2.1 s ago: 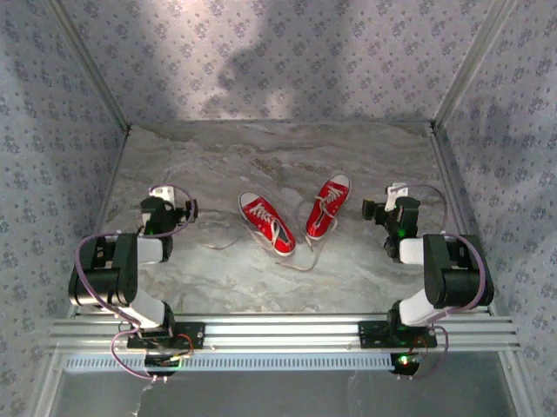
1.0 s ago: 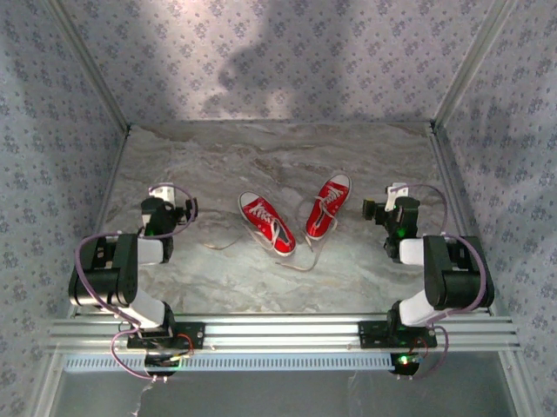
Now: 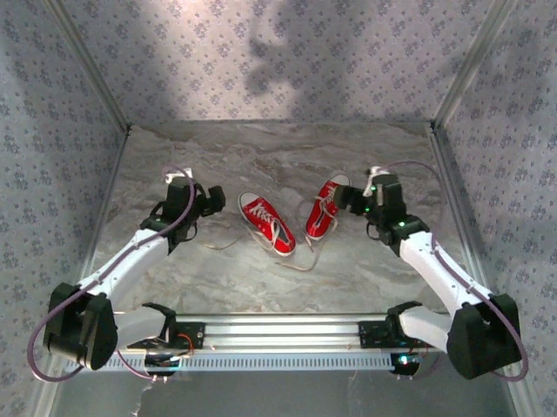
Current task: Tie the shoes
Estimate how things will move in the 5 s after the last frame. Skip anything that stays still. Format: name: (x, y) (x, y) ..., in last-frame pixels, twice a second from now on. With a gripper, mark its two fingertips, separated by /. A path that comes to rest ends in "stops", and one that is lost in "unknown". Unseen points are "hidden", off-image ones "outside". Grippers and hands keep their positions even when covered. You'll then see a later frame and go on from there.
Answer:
red canvas sneaker: (267, 224) (267, 224) (267, 224) (266, 224) (264, 225) (260, 235) (258, 239) (257, 235) stops
red canvas sneaker: (328, 207) (328, 207) (328, 207) (329, 205) (329, 203) (328, 200) (326, 198) (326, 193) stops
white shoelace: (258, 229) (258, 229) (258, 229) (258, 229) (257, 231) (258, 241) (263, 243) (265, 237) stops
robot's left gripper: (187, 201)/(216, 192) (210, 200)/(236, 193) (234, 180)/(258, 173) (254, 189)/(273, 183) (240, 199)/(256, 196) (227, 224)/(244, 220) (229, 239)/(246, 235) (237, 247)/(254, 242) (227, 241)/(247, 236) (211, 248)/(233, 244) (207, 250)/(230, 247)
robot's right gripper: (339, 191)/(363, 196) (287, 242)/(309, 233) (279, 254)/(306, 241) (283, 249)/(305, 240) (292, 242)/(309, 237) (295, 238)/(310, 235) (292, 221)/(306, 219) (281, 198)/(295, 196) (288, 223)/(302, 220) (286, 245)/(298, 241) (290, 243)/(292, 242)

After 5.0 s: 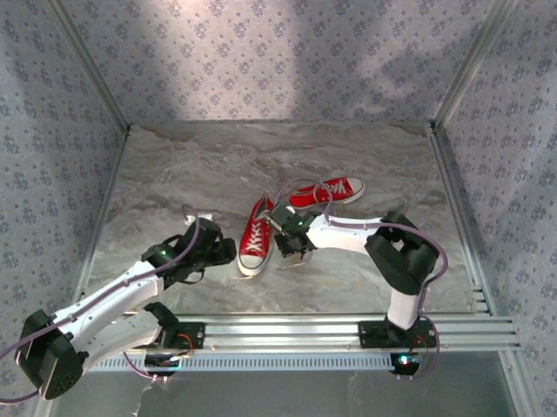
white shoelace: (263, 236) (264, 233) (265, 230) (265, 228) (266, 228) (266, 226) (255, 220) (249, 219) (246, 218) (248, 218) (252, 219)
robot's left gripper: (207, 250)/(230, 247) (218, 267)/(241, 269) (225, 277)/(245, 282) (235, 275)/(251, 282) (253, 286)/(253, 286) (273, 261)/(274, 261) (213, 201)/(213, 201) (182, 190)/(183, 190) (194, 189)/(194, 189) (207, 194)/(207, 194) (226, 194)/(226, 194)
robot's right gripper: (290, 243)/(292, 242) (298, 207)/(298, 207) (299, 204)/(300, 204) (303, 207)/(304, 207) (305, 207)/(306, 207) (311, 205)/(312, 205) (310, 204)/(311, 204) (295, 210)/(295, 210) (266, 203)/(267, 203) (260, 190)/(260, 190) (259, 202)/(259, 202)

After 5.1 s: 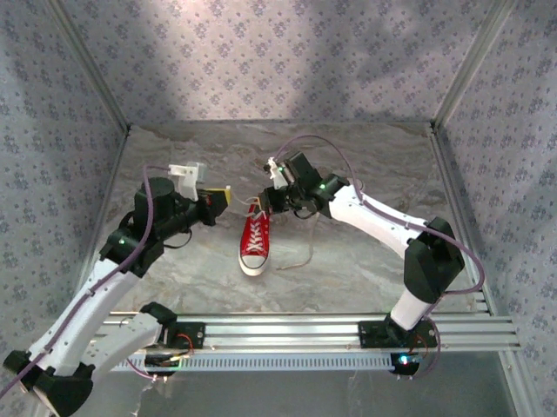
white shoelace: (252, 219) (255, 218) (256, 218) (255, 220) (250, 227) (249, 232) (251, 231) (252, 230) (252, 228) (253, 225) (254, 222)
robot's left gripper: (228, 193)/(228, 193) (235, 189)/(236, 188) (237, 184)/(238, 184) (235, 192)/(235, 192) (202, 250)/(202, 250) (194, 253)/(211, 249) (206, 249)/(222, 248) (211, 252)/(228, 253) (220, 250)/(220, 250) (224, 222)/(225, 222) (235, 204)/(235, 204)
robot's right gripper: (261, 203)/(261, 203) (266, 207)/(267, 207) (277, 215)/(278, 215) (275, 210)/(275, 210) (275, 207)/(275, 207) (274, 211)/(274, 211) (276, 209)/(277, 209) (278, 207)/(278, 207) (281, 209)/(281, 209) (268, 199)/(268, 199) (265, 203)/(265, 203)

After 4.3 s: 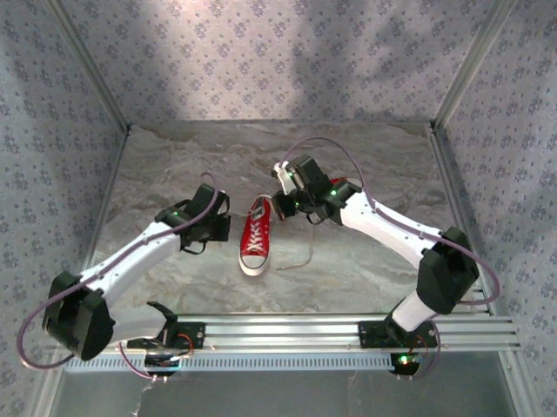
robot's left gripper: (220, 228)/(221, 228) (230, 211)/(231, 211) (241, 194)/(241, 194) (245, 183)/(246, 184) (249, 173)/(250, 173) (251, 176)/(251, 176) (255, 181)/(255, 181) (253, 199)/(253, 199) (256, 212)/(257, 212) (255, 220)/(259, 220) (242, 207)/(254, 208)
robot's right gripper: (275, 203)/(275, 203) (264, 201)/(264, 201) (269, 201)/(269, 201) (269, 204)/(269, 204) (270, 203)/(270, 203) (270, 202)/(270, 202) (270, 203)/(270, 203) (269, 201)/(269, 201) (269, 209)/(269, 209) (270, 215)/(270, 215) (272, 216)/(272, 216)

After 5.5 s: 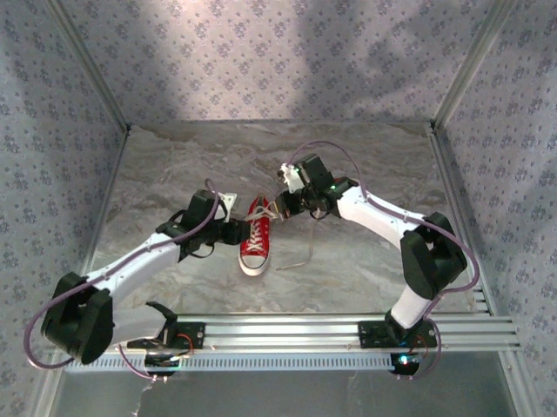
white shoelace: (258, 225) (258, 225) (258, 225) (256, 225) (253, 224) (249, 223) (246, 228) (245, 226) (249, 224) (254, 222) (257, 221)
robot's left gripper: (240, 229)/(250, 230) (245, 233)/(254, 234) (250, 228)/(254, 229) (248, 227)/(248, 227) (228, 220)/(229, 220) (168, 235)/(168, 234) (150, 252)/(150, 252) (152, 244)/(152, 244) (170, 231)/(189, 219) (229, 218)/(249, 224) (249, 211)/(264, 219)
robot's right gripper: (277, 206)/(277, 206) (277, 207)/(277, 207) (277, 207)/(277, 207) (278, 207)/(278, 207) (287, 201)/(288, 201) (317, 208)/(317, 208) (326, 217)/(326, 217) (312, 216)/(312, 216) (290, 201)/(290, 201) (279, 192)/(279, 191) (280, 192)/(280, 191)

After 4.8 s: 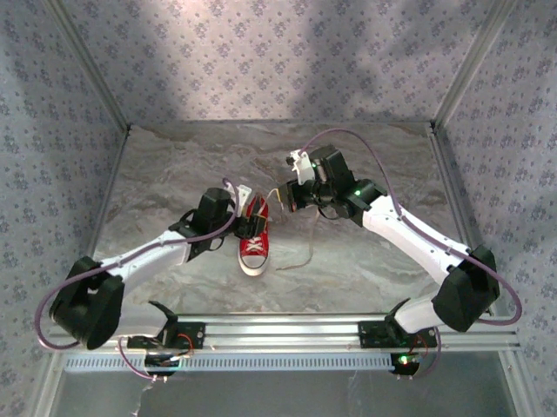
white shoelace: (257, 222) (257, 220) (254, 224) (251, 227) (249, 229) (248, 229) (248, 229) (248, 229) (248, 229) (244, 231) (244, 232)
robot's left gripper: (245, 211)/(263, 219) (259, 207)/(262, 209) (255, 206)/(256, 206) (248, 209)/(249, 209) (247, 211)/(247, 211) (246, 213)/(247, 213) (246, 213)/(247, 213) (246, 214)/(246, 215) (238, 214)/(247, 215) (166, 245)/(185, 228) (166, 251)/(180, 238)
robot's right gripper: (278, 192)/(279, 192) (283, 191)/(283, 191) (289, 207)/(289, 207) (278, 221)/(278, 221) (272, 215)/(292, 205) (262, 218)/(273, 208) (249, 212)/(254, 203) (248, 215)/(251, 210) (249, 214)/(249, 214) (249, 214)/(249, 214) (248, 219)/(248, 219)

